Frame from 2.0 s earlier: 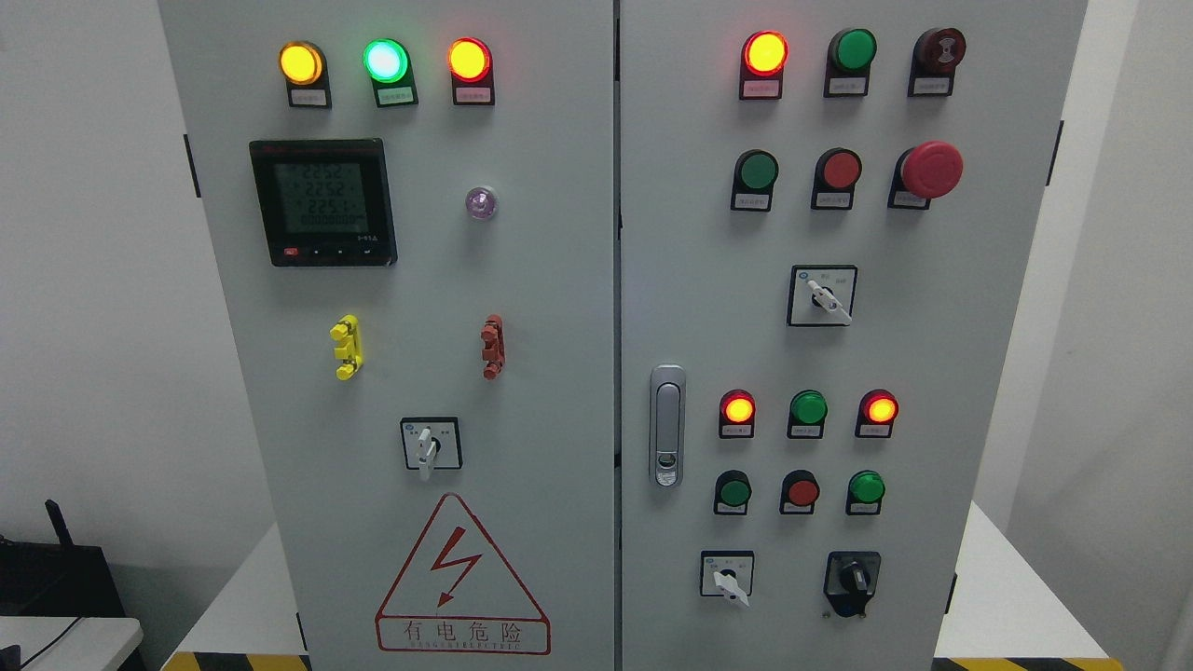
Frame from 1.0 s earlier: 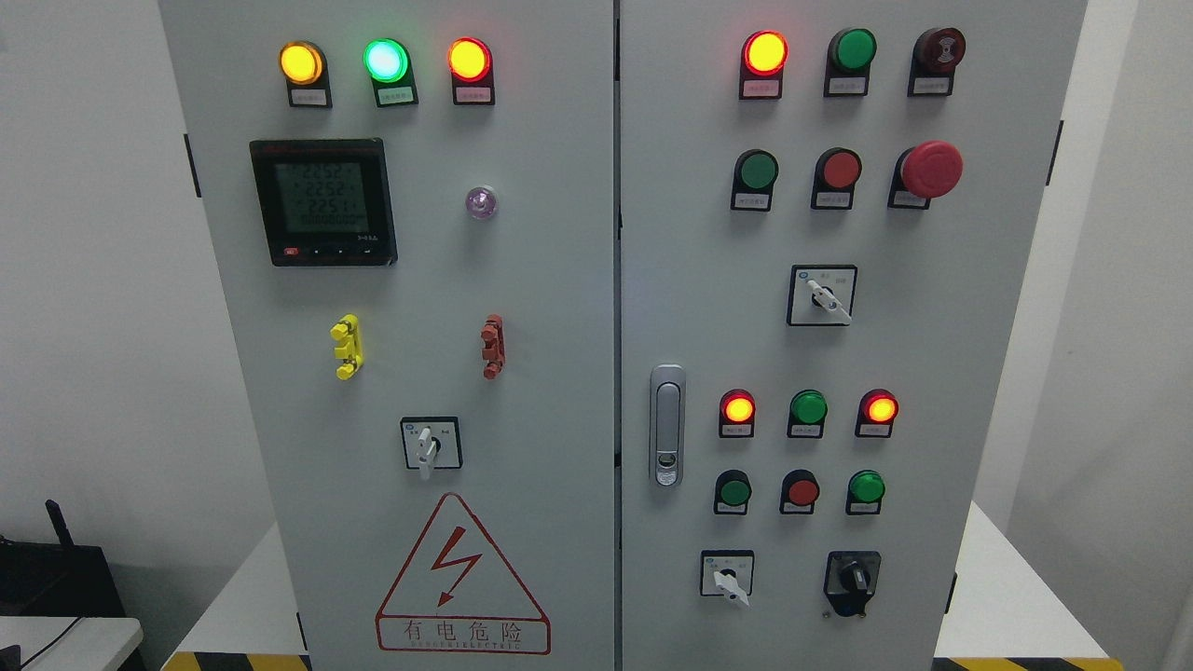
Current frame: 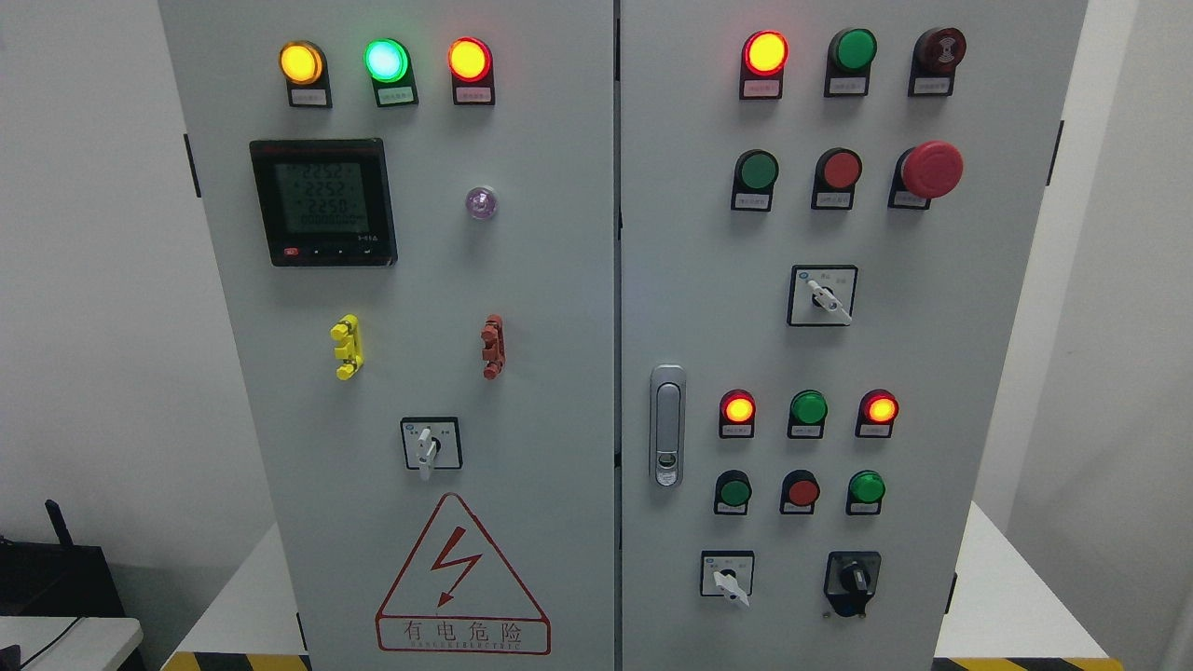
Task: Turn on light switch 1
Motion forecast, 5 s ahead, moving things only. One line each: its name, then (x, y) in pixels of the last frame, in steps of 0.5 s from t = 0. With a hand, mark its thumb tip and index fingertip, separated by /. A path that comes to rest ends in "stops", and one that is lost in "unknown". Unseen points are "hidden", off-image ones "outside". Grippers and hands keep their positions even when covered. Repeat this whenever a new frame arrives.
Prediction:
dark grey robot hand: outside outside outside outside outside (85, 644)/(121, 613) (179, 594)/(211, 574) (273, 559)/(272, 554) (341, 528)/(328, 535) (385, 516)/(370, 528) (411, 507)/(391, 524)

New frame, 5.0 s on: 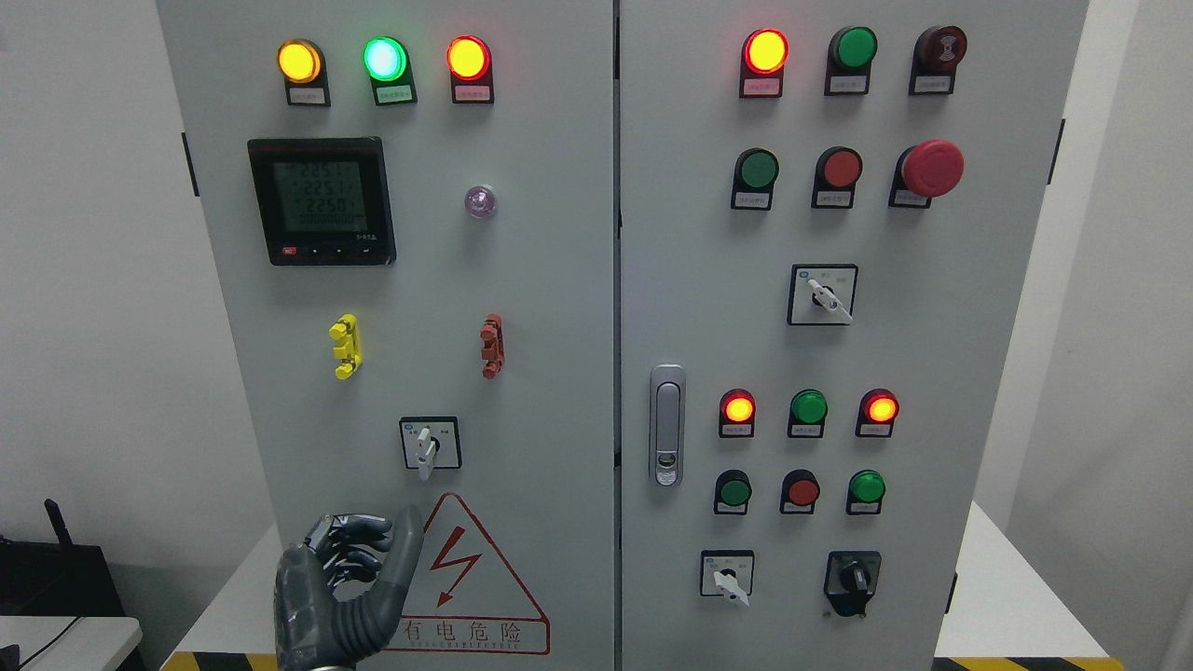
dark grey robot hand: (412, 507)/(391, 524) (429, 498)/(403, 514) (436, 477)/(408, 498) (438, 467)/(411, 487) (438, 459)/(413, 479) (438, 456)/(415, 476) (437, 452)/(416, 473) (436, 448)/(416, 469) stops

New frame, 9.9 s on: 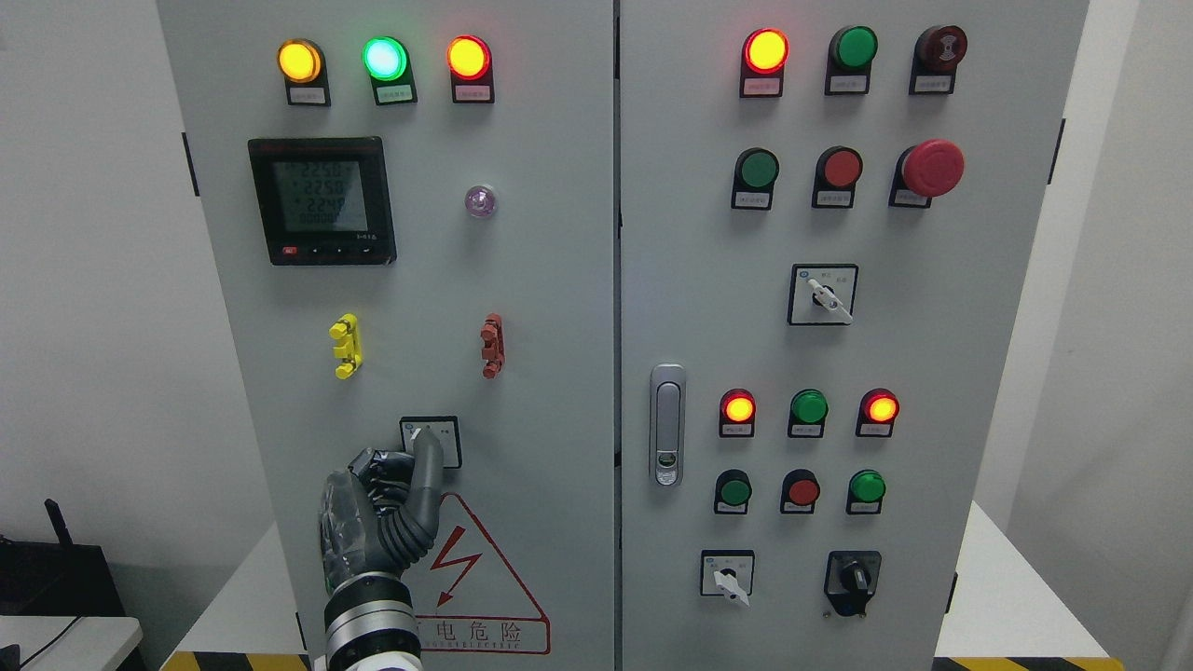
dark grey robot hand: (427, 431)/(414, 458) (421, 432)/(411, 458) (420, 432)/(408, 459) (421, 432)/(409, 461) (422, 432)/(410, 464) (421, 443)/(408, 474) (409, 496)/(394, 517) (397, 549)/(380, 560) outside outside outside

